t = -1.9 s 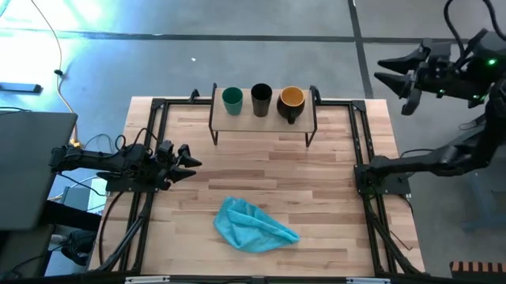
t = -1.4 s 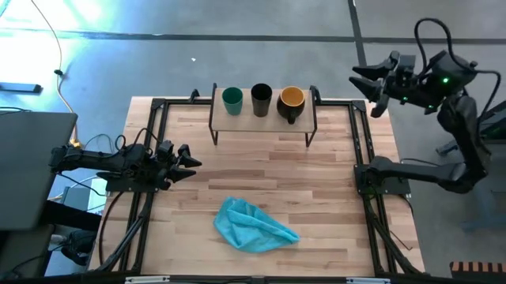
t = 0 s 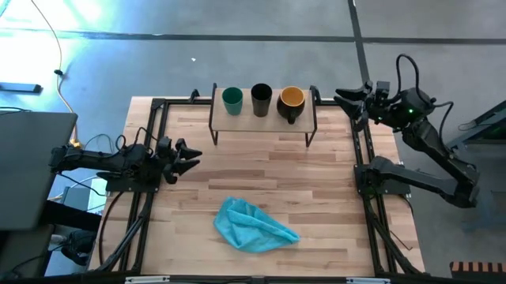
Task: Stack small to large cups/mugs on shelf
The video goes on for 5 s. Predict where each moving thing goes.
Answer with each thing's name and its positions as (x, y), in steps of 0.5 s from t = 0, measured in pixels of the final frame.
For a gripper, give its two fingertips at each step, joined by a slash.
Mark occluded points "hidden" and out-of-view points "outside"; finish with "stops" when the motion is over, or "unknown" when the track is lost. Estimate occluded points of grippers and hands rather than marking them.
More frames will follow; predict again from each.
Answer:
robot's right gripper: (335, 97)/(336, 91) (333, 98)/(334, 91) (323, 108)/(323, 99) (318, 114)/(319, 104) (316, 128)/(315, 117) (313, 137)/(313, 127) (321, 142)/(321, 132) (317, 147)/(317, 138) (321, 149)/(320, 140) (325, 154)/(324, 145) (327, 157)/(326, 149)

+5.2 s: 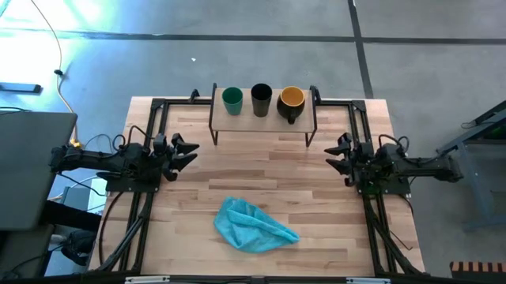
robot's left gripper: (199, 146)/(197, 154) (199, 147)/(197, 155) (200, 150)/(197, 158) (200, 150)/(198, 159) (200, 155)/(197, 166) (201, 162)/(198, 173) (202, 163)/(198, 175) (203, 166)/(200, 178) (201, 162)/(198, 174) (195, 158)/(193, 171) (195, 160)/(194, 173)
robot's right gripper: (327, 160)/(325, 151) (325, 162)/(323, 154) (323, 164)/(321, 156) (319, 167)/(318, 160) (319, 168)/(317, 161) stops

